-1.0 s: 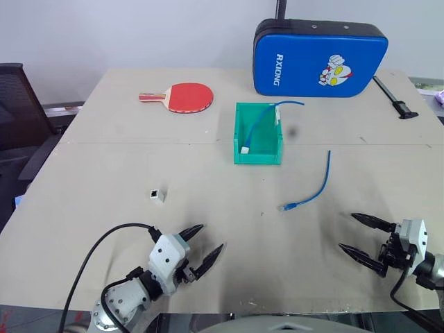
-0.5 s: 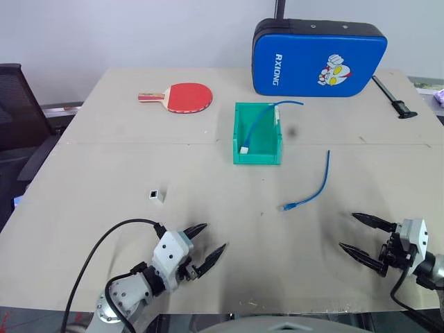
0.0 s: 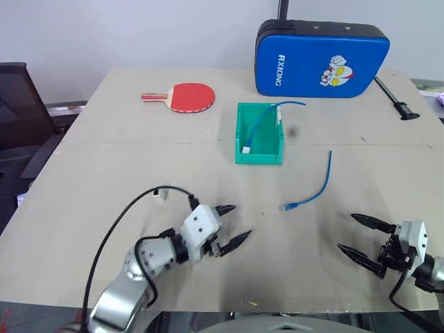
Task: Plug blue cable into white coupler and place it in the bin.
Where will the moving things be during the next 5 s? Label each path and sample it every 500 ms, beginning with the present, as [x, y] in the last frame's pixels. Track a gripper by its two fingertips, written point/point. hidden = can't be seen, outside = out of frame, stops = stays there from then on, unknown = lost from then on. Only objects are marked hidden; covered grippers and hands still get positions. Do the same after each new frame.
blue network cable: [320, 191] [320, 191] [320, 191] [321, 189] [327, 179] [335, 176] [338, 165] [340, 154] [328, 141] [318, 137] [322, 135]
white coupler: [157, 196] [157, 196] [157, 196] [157, 196] [157, 196] [157, 196] [157, 196] [157, 196] [157, 196] [160, 195] [177, 191]
left gripper: [237, 206]/[253, 230] [268, 200]/[278, 225] [281, 196]/[291, 219] [289, 203]/[292, 206] [302, 195]/[304, 198] [304, 196]/[307, 200] [272, 197]/[283, 207] [240, 197]/[258, 214] [161, 216]/[191, 221] [140, 204]/[169, 202] [165, 195]/[184, 194]
right gripper: [350, 214]/[336, 244] [354, 214]/[338, 243] [354, 215]/[337, 243] [354, 216]/[337, 243] [335, 215]/[324, 232] [314, 184]/[313, 189] [314, 173]/[312, 178] [314, 162]/[311, 166] [296, 157]/[293, 163] [282, 160]/[279, 167] [285, 158]/[282, 164]

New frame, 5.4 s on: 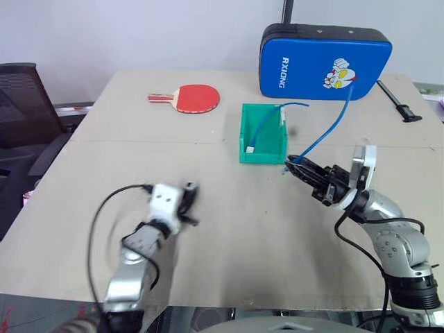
blue network cable: [325, 134] [312, 142] [310, 143] [312, 142] [309, 140] [311, 142] [313, 145] [309, 141] [305, 137] [288, 100] [266, 87]
white coupler: [190, 187] [266, 189] [283, 190] [284, 190] [285, 191] hidden hidden hidden [280, 183] [270, 149] [260, 141]
left gripper: [185, 187]/[196, 187] [266, 187]/[272, 194] [284, 188]/[289, 195] [285, 188]/[291, 194] [286, 188]/[291, 195] [289, 190]/[294, 196] [281, 188]/[288, 197] [256, 180]/[267, 195] [231, 172]/[247, 194] [210, 159]/[229, 184] [198, 145]/[221, 167]
right gripper: [287, 156]/[284, 162] [281, 166]/[277, 171] [283, 170]/[278, 174] [285, 172]/[280, 176] [287, 172]/[281, 175] [292, 176]/[285, 178] [293, 177]/[286, 180] [289, 171]/[282, 174] [284, 165]/[278, 168] [273, 128]/[268, 133] [277, 97]/[260, 109]

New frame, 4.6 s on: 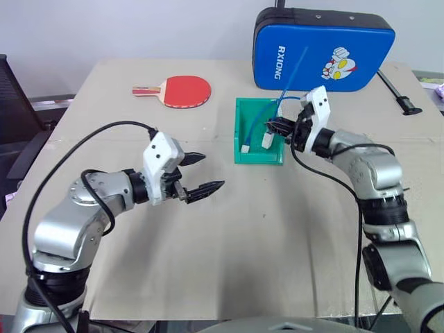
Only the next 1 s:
blue network cable: [284, 91] [261, 86] [256, 114]
left gripper: [206, 156]/[225, 181] [196, 142]/[220, 163] [178, 175]/[206, 192]
right gripper: [270, 119]/[266, 124] [279, 91]/[259, 105] [327, 159]/[313, 181]

